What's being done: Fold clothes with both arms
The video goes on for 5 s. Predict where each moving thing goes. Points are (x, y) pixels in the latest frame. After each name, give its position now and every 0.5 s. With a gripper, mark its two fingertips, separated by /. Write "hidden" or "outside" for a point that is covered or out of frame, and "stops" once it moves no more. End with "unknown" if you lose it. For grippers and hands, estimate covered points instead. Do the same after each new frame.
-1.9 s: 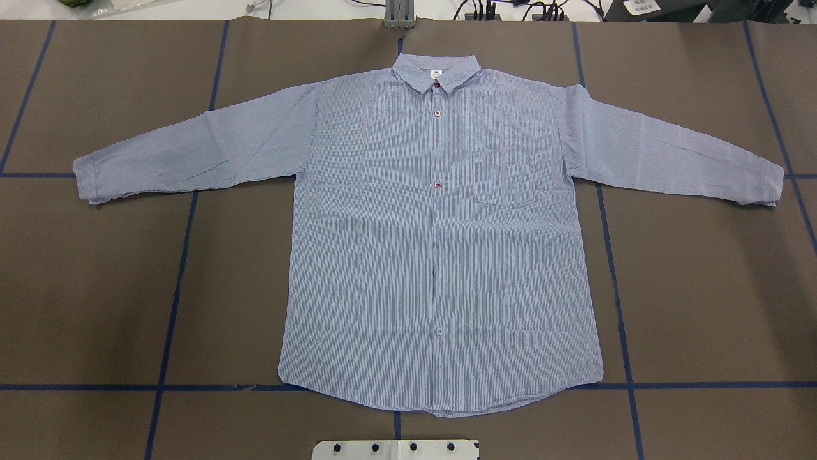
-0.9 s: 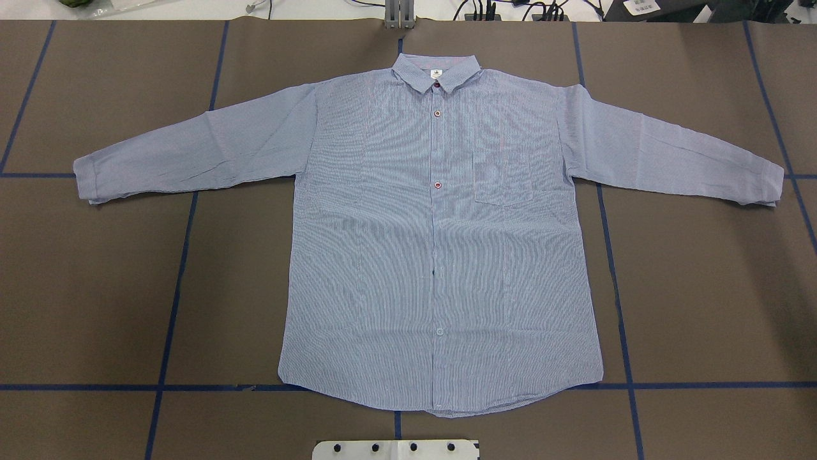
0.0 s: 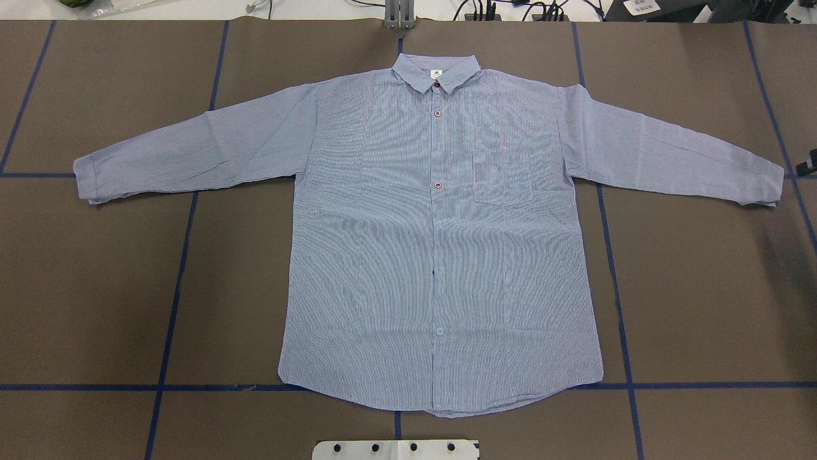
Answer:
robot's right gripper: (799, 172)/outside (773, 183)/(814, 186) (764, 196)/(800, 198) (762, 200)/(792, 202) (764, 198)/(791, 199) (769, 197)/(795, 198) (765, 201)/(791, 201) (762, 204)/(785, 204) (765, 203)/(781, 203) (773, 198)/(781, 198) (777, 180)/(777, 180)

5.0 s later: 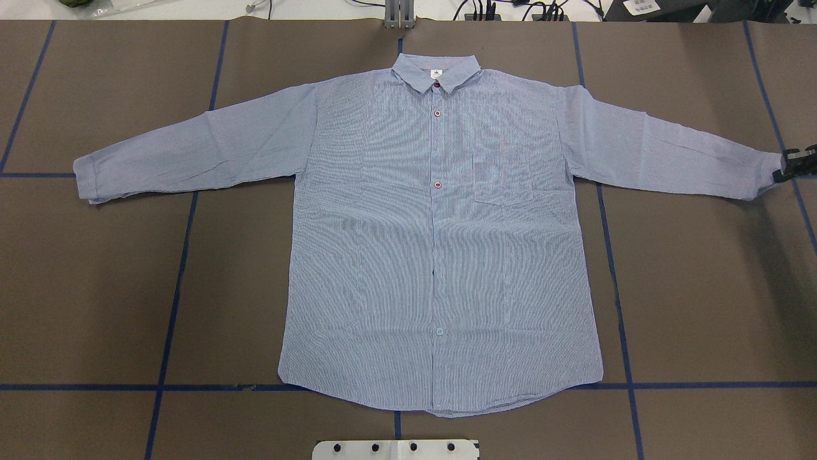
blue striped shirt: (437, 226) (427, 227) (417, 228) (410, 229) stops
robot's left gripper: outside outside outside outside outside outside outside outside (8, 159)/(47, 149) (60, 176)/(94, 164) (62, 180)/(91, 171)
robot's right gripper: (776, 178)/(776, 178) (739, 132)/(740, 132) (623, 76)/(624, 76) (488, 44)/(489, 44) (420, 74)/(421, 74) (366, 122)/(376, 120) (332, 135)/(375, 125) (381, 123)/(430, 115) (502, 120)/(555, 112) (565, 126)/(619, 113) (572, 132)/(625, 120)

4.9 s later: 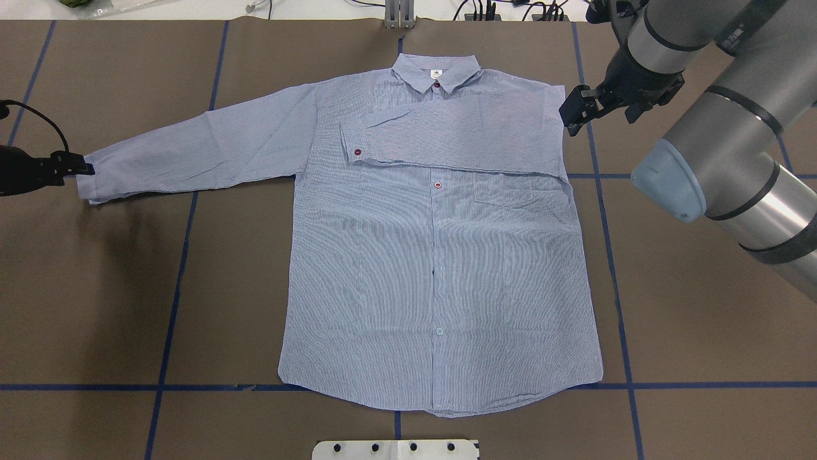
blue striped shirt: (406, 231) (406, 231) (406, 231) (406, 231) (407, 231) (413, 233) (422, 235) (431, 237) (436, 240) stops
robot's left gripper: (62, 180)/(93, 170) (67, 182)/(93, 174) (72, 183)/(93, 177) (81, 181)/(88, 179) (91, 178)/(91, 178) (134, 147)/(134, 147) (211, 79)/(211, 79) (313, 22)/(314, 22) (395, 29)/(395, 29) (414, 48)/(414, 48) (443, 64)/(443, 63)
robot's right gripper: (572, 131)/(625, 119) (572, 132)/(625, 120) (572, 132)/(625, 120) (572, 132)/(626, 120) (578, 134)/(631, 122) (616, 151)/(669, 138) (678, 172)/(731, 159) (725, 186)/(777, 174) (732, 184)/(783, 173) stops

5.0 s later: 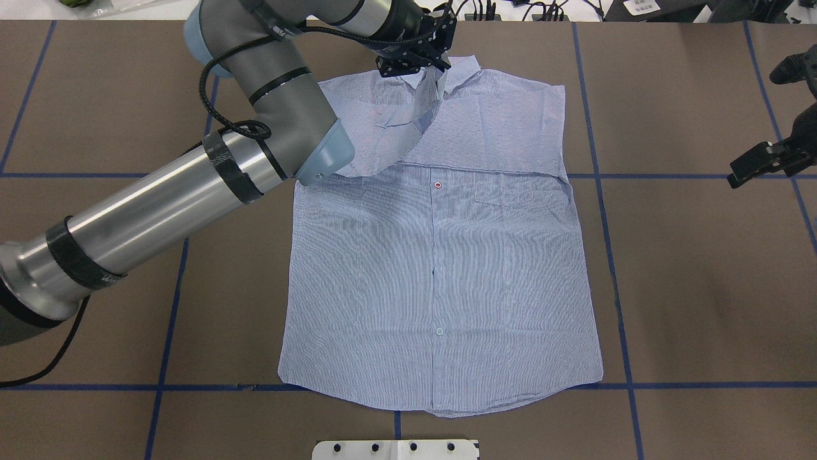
robot's left gripper: (445, 65)/(445, 65) (460, 79)/(460, 78) (475, 87)/(476, 87) (488, 96)/(488, 96) (494, 109)/(494, 109) (528, 149)/(529, 148) (519, 166)/(556, 148) (481, 154)/(526, 130) (385, 173)/(430, 156) (313, 197)/(361, 184) (303, 200)/(351, 188)
robot's right gripper: (733, 183)/(784, 172) (733, 183)/(784, 172) (733, 183)/(785, 173) (734, 185)/(785, 174) (733, 183)/(783, 172) (730, 178)/(781, 167) (727, 176)/(777, 165) (707, 166)/(758, 160) (647, 181)/(696, 183) (594, 254)/(643, 259) (565, 330)/(615, 335)

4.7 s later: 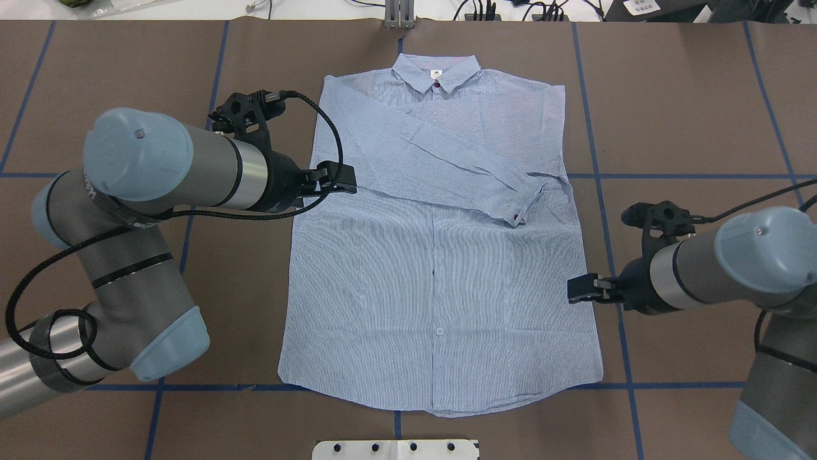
robot's left gripper: (305, 200)/(353, 187) (303, 201)/(352, 189) (306, 203)/(354, 191) (308, 203)/(356, 191) (309, 203)/(357, 191) (308, 203)/(356, 191) (307, 204)/(354, 192) (300, 213)/(346, 201) (290, 291)/(337, 278) (285, 354)/(332, 341) (276, 363)/(321, 351)
robot's right gripper: (572, 297)/(622, 303) (567, 341)/(617, 346) (572, 355)/(619, 359) (577, 364)/(616, 367) (580, 366)/(614, 369) (584, 367)/(608, 369) (593, 368)/(593, 369) (587, 363)/(588, 363) (584, 344)/(584, 344) (581, 335)/(582, 335) (582, 332)/(582, 332)

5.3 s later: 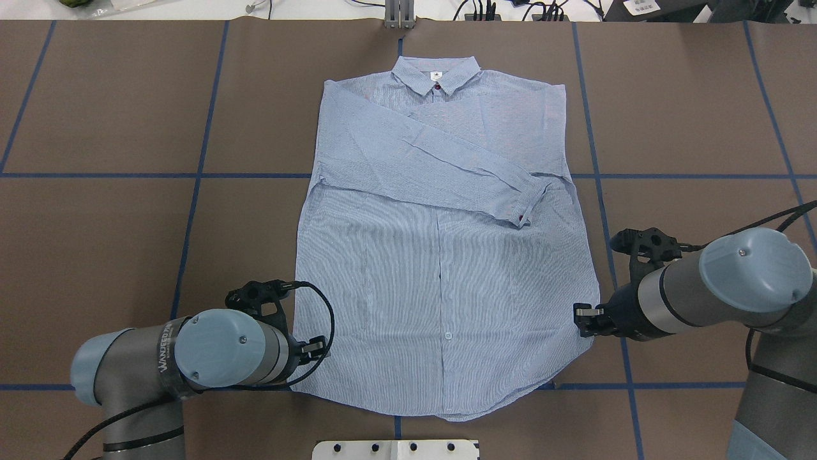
robot's left gripper: (276, 364)/(318, 353) (281, 364)/(313, 355) (282, 364)/(311, 356) (283, 364)/(309, 357) (296, 361)/(299, 360) (298, 360)/(298, 360) (287, 360)/(288, 360) (262, 361)/(262, 361) (251, 347)/(251, 347) (254, 342)/(255, 342) (243, 360)/(243, 360)
robot's right gripper: (583, 331)/(583, 331) (585, 327)/(585, 327) (587, 324)/(588, 324) (588, 323)/(589, 323) (591, 322)/(591, 322) (592, 322)/(593, 322) (591, 314)/(592, 314) (603, 301)/(604, 301) (614, 295)/(615, 295) (615, 296)/(615, 296) (640, 308)/(640, 308)

